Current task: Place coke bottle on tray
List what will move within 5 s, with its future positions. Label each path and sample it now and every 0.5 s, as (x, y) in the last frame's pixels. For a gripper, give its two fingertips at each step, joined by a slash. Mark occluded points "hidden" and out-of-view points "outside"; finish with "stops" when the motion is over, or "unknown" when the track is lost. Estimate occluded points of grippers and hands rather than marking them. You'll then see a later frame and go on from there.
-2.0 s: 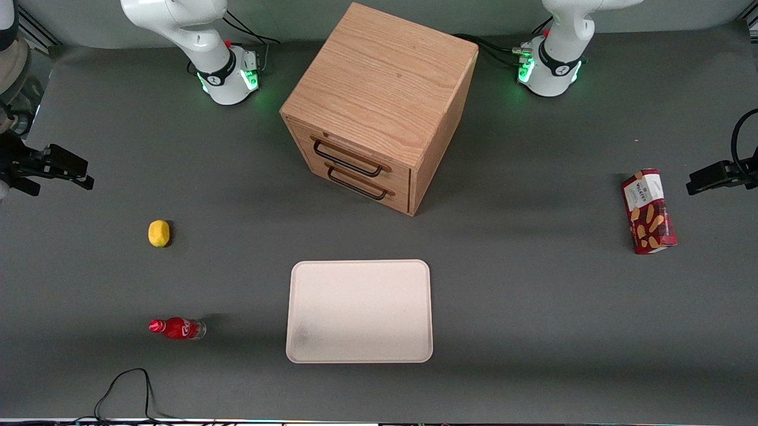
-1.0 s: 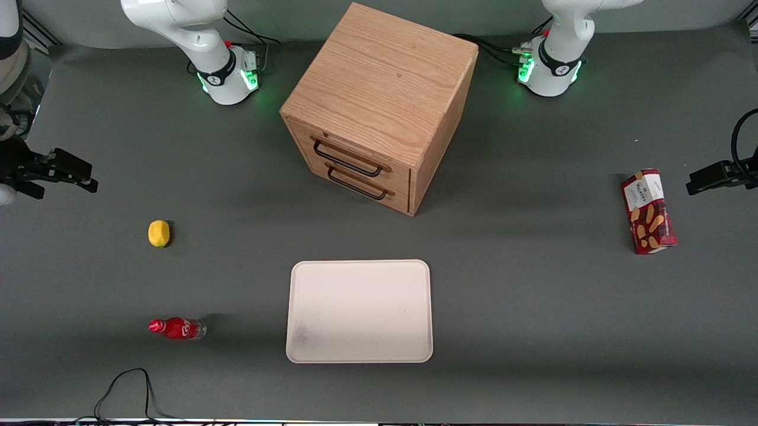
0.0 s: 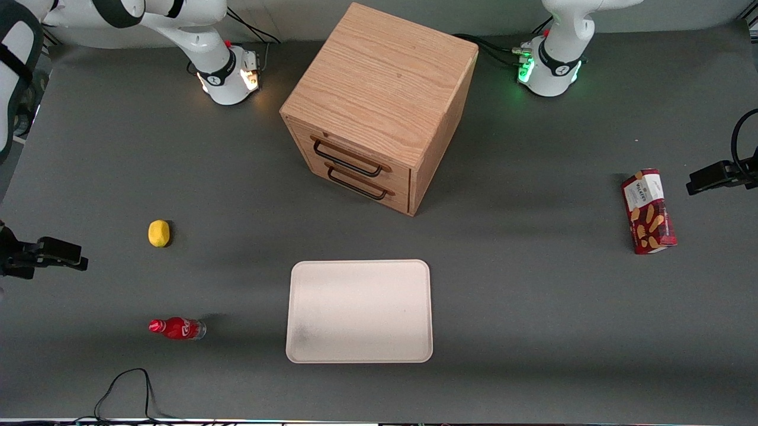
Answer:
red coke bottle: (179, 328) (179, 328) (179, 328) (179, 328) (179, 328) (179, 328) (175, 325) (156, 314) (149, 295) (187, 283) (231, 269)
gripper: (37, 274)/(86, 266) (53, 297)/(99, 289) (107, 328)/(148, 320) (139, 332)/(176, 325) (147, 333)/(183, 326) (152, 334)/(179, 329) (159, 333)/(171, 331) (136, 324)/(149, 321) (76, 280)/(93, 277) (103, 268)/(120, 262) (207, 268)/(222, 261)

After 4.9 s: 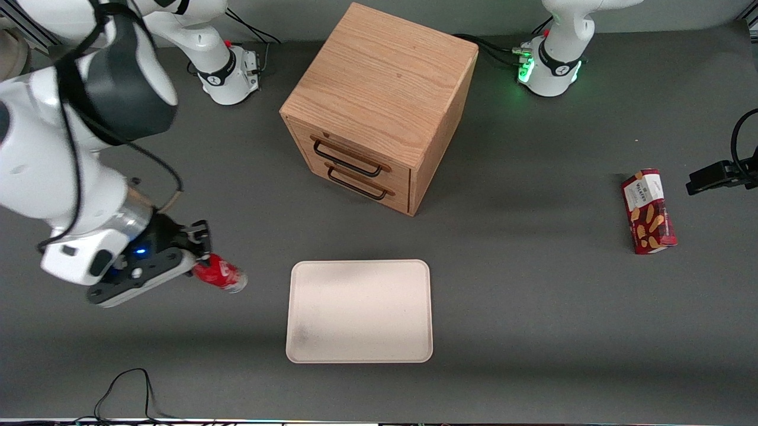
red coke bottle: (218, 272) (264, 269) (286, 288) (300, 313) (303, 322) stops
gripper: (191, 271)/(207, 264) (251, 256)/(266, 249) (264, 290)/(279, 285) (285, 314)/(297, 309) (288, 324)/(300, 319) (286, 327)/(304, 320) (253, 308)/(294, 296) (179, 249)/(228, 242) (96, 202)/(144, 200) (40, 201)/(90, 198) (38, 199)/(88, 194)

